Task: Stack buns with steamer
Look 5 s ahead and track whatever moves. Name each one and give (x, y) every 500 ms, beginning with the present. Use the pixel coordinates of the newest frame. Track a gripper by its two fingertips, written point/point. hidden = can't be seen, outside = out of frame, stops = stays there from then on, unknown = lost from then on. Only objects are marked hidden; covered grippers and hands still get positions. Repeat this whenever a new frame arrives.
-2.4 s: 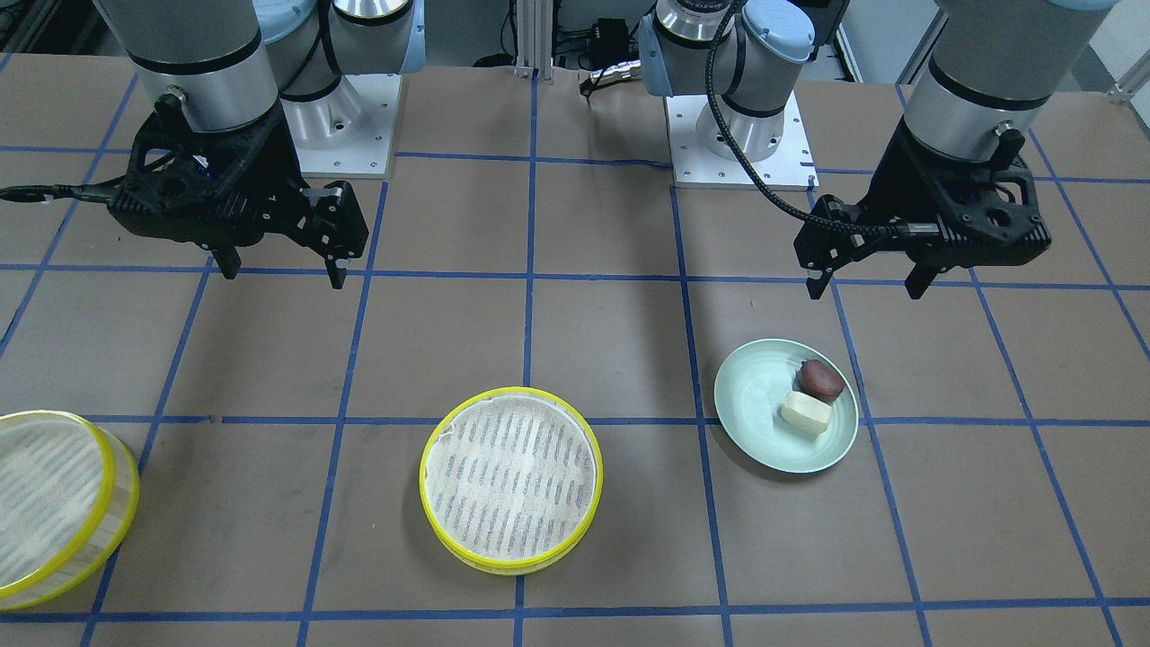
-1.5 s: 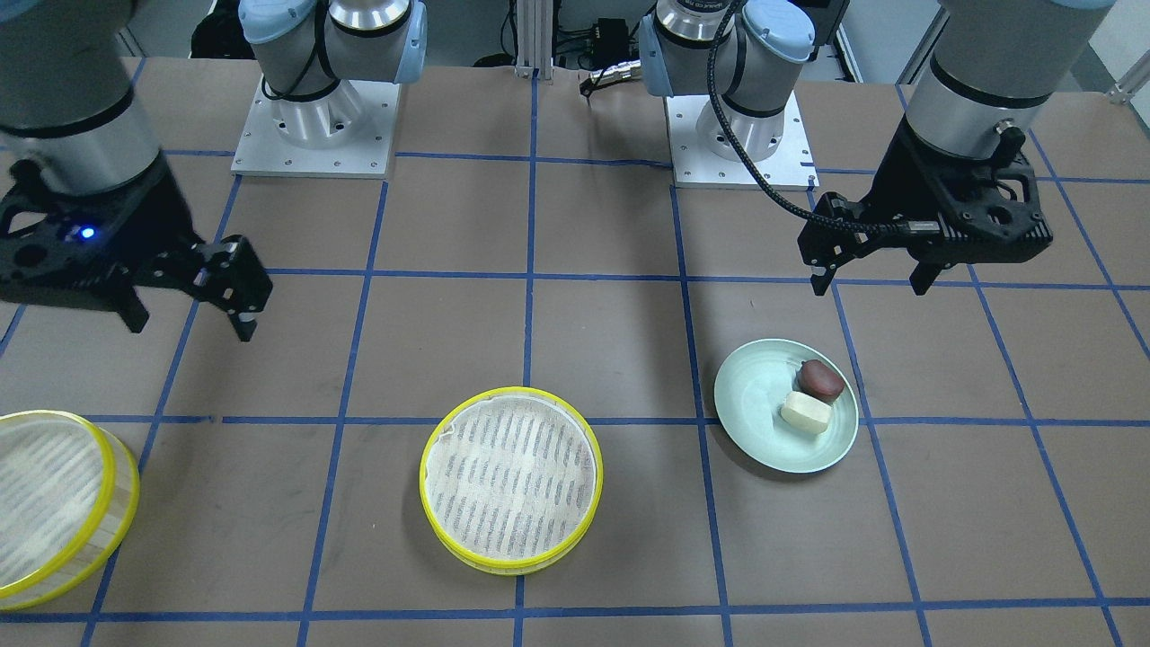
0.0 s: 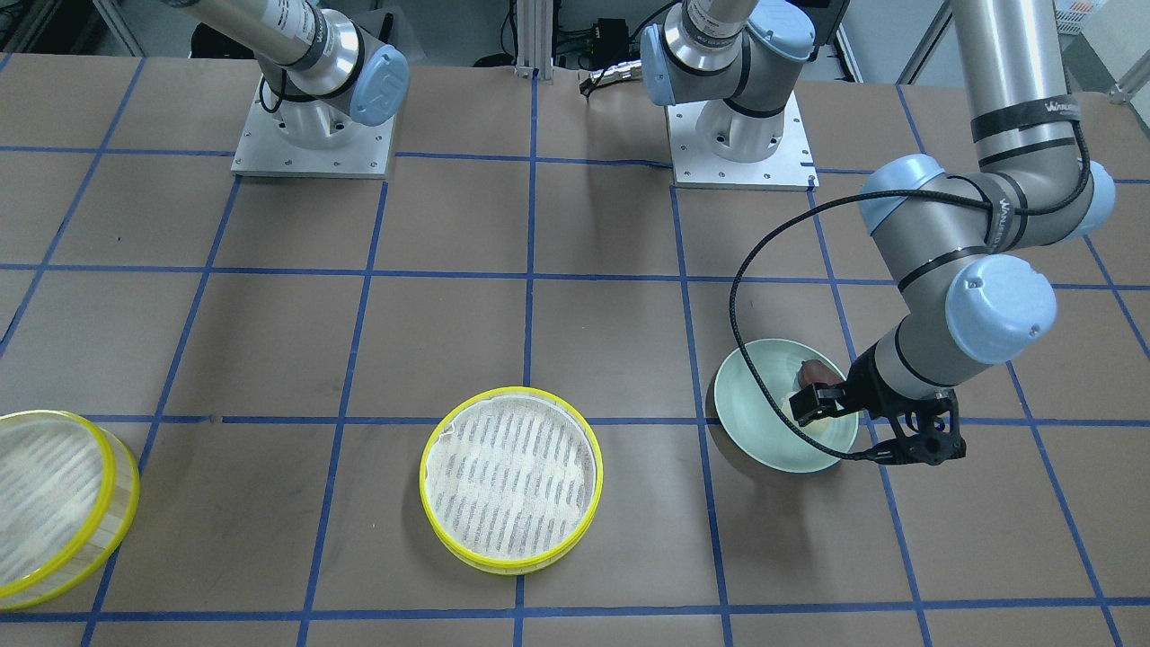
white bun: (805, 415) (805, 415) (805, 415) (814, 448) (717, 464) (566, 467) (536, 453) (507, 440) (507, 440) (507, 440) hidden
yellow-rimmed steamer tray: (29, 509) (29, 509) (29, 509) (31, 501) (45, 481) (63, 457) (110, 449) (160, 441) (257, 427) (359, 427) (467, 449)
robot's left gripper: (870, 413)/(805, 421) (843, 419)/(785, 425) (809, 409)/(791, 410) (821, 440)/(813, 443) (741, 485)/(736, 487) (584, 474)/(579, 477) (556, 443)/(537, 451) (606, 444)/(547, 470) (775, 446)/(712, 464) (856, 413)/(787, 408) (858, 398)/(796, 379)
robot's right gripper: outside outside outside outside outside outside (9, 436)/outside (55, 431)/(46, 431) (127, 423)/(118, 422) (276, 395)/(268, 393) (391, 418)/(383, 416)

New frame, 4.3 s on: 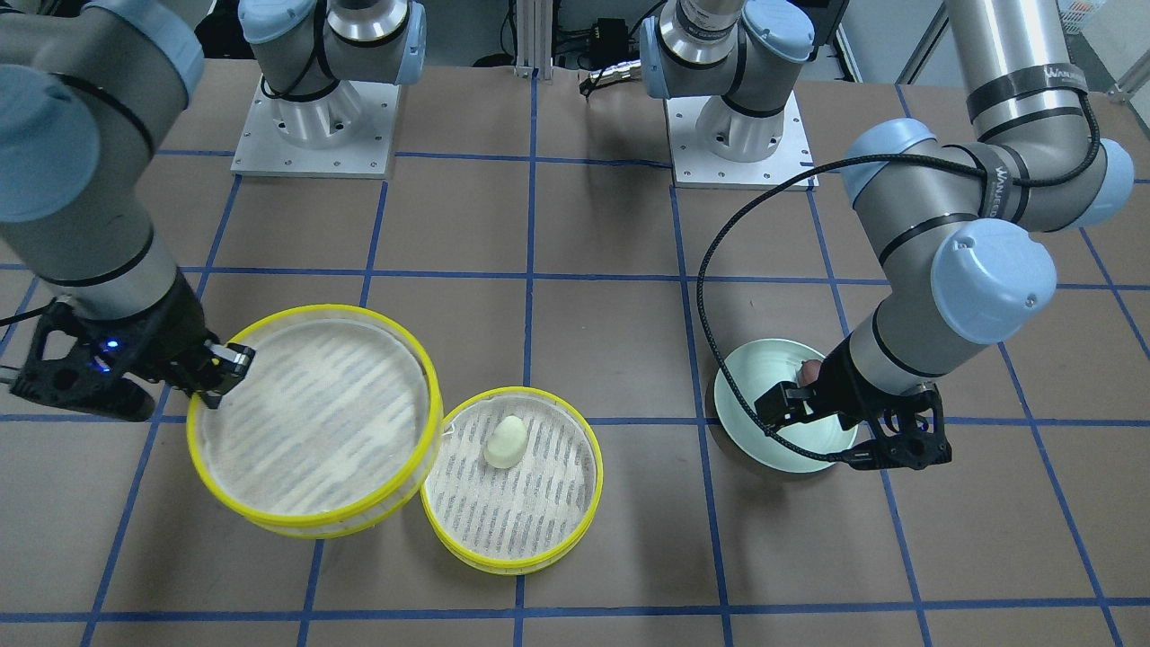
brown bun: (819, 379) (819, 379) (820, 380) (821, 383) (822, 385) (835, 394) (857, 407) (875, 419) (838, 424) (786, 428) (711, 428)
yellow-rimmed steamer tray: (316, 419) (425, 440) (499, 456) (501, 460) stops
robot's left gripper: (838, 424)/(769, 430) (861, 400)/(796, 386) (847, 395)/(791, 375) (838, 395)/(787, 376) (824, 393)/(807, 386) (854, 415)/(842, 411) (886, 423)/(875, 421) (886, 416)/(875, 415) (852, 421)/(841, 421) (818, 429)/(807, 430) (768, 433)/(757, 435)
robot's right gripper: (216, 401)/(207, 399) (353, 402)/(345, 400) (415, 429)/(408, 427) (419, 436)/(413, 434) (421, 438)/(414, 436) (422, 438)/(416, 436) (423, 436)/(417, 434) (422, 435)/(416, 433) (424, 433)/(418, 431) (425, 434)/(418, 432) (447, 438)/(389, 419)

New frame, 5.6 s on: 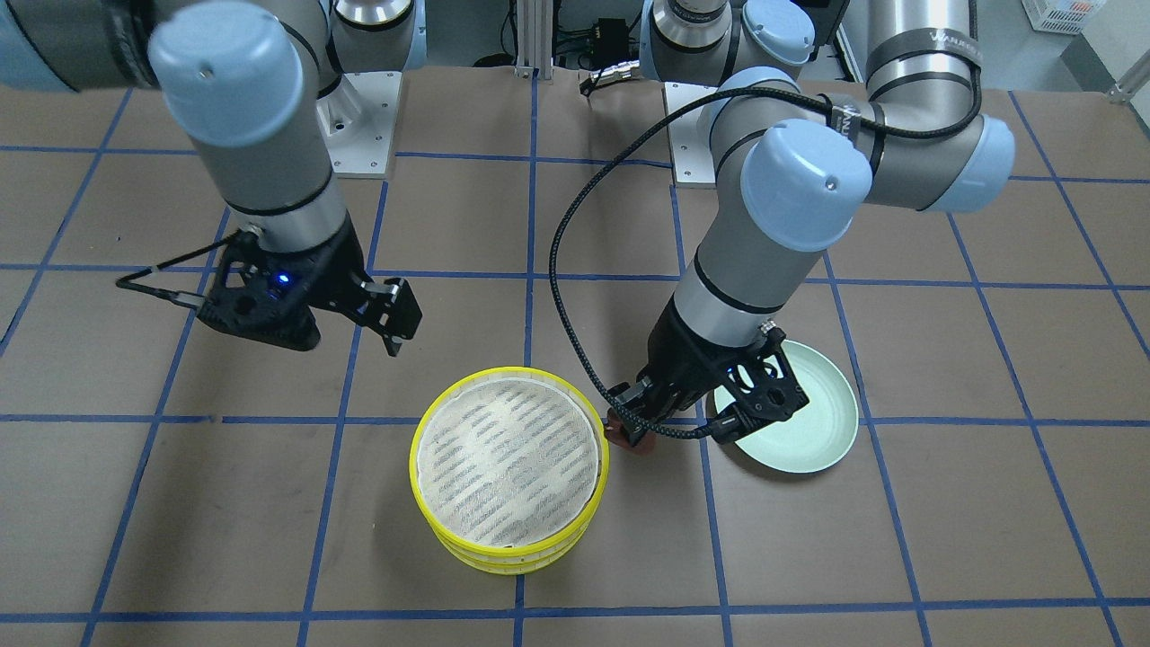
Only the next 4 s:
brown bun: (627, 428) (548, 467) (545, 470) (553, 470) stops
robot's left gripper: (643, 434)/(634, 438) (560, 472)/(550, 477) (564, 459)/(516, 486) (602, 452)/(536, 479) (752, 421)/(676, 435) (873, 327)/(790, 332) (888, 238)/(803, 243) (875, 233)/(793, 237) (873, 236)/(790, 240)
robot's right gripper: (394, 346)/(316, 328) (340, 249)/(250, 242) (328, 227)/(235, 225) stops

